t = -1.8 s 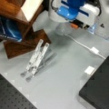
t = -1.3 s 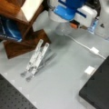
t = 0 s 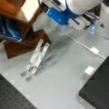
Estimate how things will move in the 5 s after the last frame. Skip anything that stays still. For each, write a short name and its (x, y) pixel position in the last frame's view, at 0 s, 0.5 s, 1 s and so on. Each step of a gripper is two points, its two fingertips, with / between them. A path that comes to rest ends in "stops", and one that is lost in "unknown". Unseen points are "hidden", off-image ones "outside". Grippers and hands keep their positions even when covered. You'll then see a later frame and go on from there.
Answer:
robot gripper: (58, 17)/(70, 27) (53, 12)/(64, 22) (48, 7)/(58, 17) (44, 4)/(52, 15) (40, 2)/(46, 13) (38, 0)/(44, 12) (37, 0)/(42, 11) (37, 0)/(42, 11) (37, 0)/(41, 10) stops

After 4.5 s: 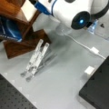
cream-colored book: (32, 3) (32, 3) (32, 3) (32, 3) (32, 3) (32, 3) (32, 3) (32, 3) (32, 4) (33, 5) (36, 8)
robot gripper: (36, 0)/(41, 10) (36, 0)/(41, 10) (36, 0)/(41, 10) (36, 0)/(41, 10) (36, 0)/(40, 9) (35, 0)/(39, 8) (35, 0)/(39, 7) (37, 1)/(38, 4) (37, 2)/(38, 3) (38, 2)/(39, 4) (42, 4)/(42, 6)

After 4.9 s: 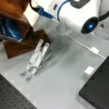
cream-colored book: (35, 7) (40, 10) (44, 14) (46, 19) (45, 23) (45, 28) (44, 34) (44, 38) (45, 41) (44, 42) (43, 42)
robot gripper: (41, 4)/(41, 6) (46, 6)/(46, 8) (52, 8)/(52, 10) (55, 12)/(55, 14) (54, 16)/(55, 18) (54, 23)/(55, 25) (54, 29)/(54, 31) (53, 35)/(54, 37) (53, 39)/(54, 41) (52, 40)/(53, 42) (51, 41)/(51, 43)

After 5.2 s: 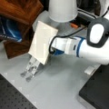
cream-colored book: (42, 42) (40, 47) (32, 60) stops
robot gripper: (50, 41)/(51, 43) (48, 42)/(49, 46) (44, 44)/(48, 52) (45, 43)/(49, 52) (50, 37)/(56, 45) (56, 31)/(63, 39) (65, 28)/(75, 36) (78, 28)/(91, 35) (86, 24)/(100, 30) (88, 25)/(101, 31) (92, 31)/(97, 33)

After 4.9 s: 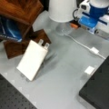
robot gripper: (91, 30)/(97, 33) (93, 33)/(97, 35) (95, 37)/(97, 38) (95, 39)/(96, 40) (94, 42)/(95, 42) (92, 45)/(94, 46) (92, 47)/(93, 48) (91, 49)/(93, 49) (91, 50)/(92, 50) (91, 48)/(93, 49) (92, 45)/(93, 45)

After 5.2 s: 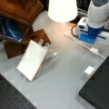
robot gripper: (92, 43)/(94, 44) (91, 41)/(95, 42) (91, 38)/(96, 39) (88, 38)/(96, 40) (84, 39)/(96, 41) (81, 40)/(96, 43) (78, 46)/(93, 49) (77, 53)/(91, 57) (77, 60)/(91, 64) (80, 64)/(93, 66) (83, 66)/(95, 68)

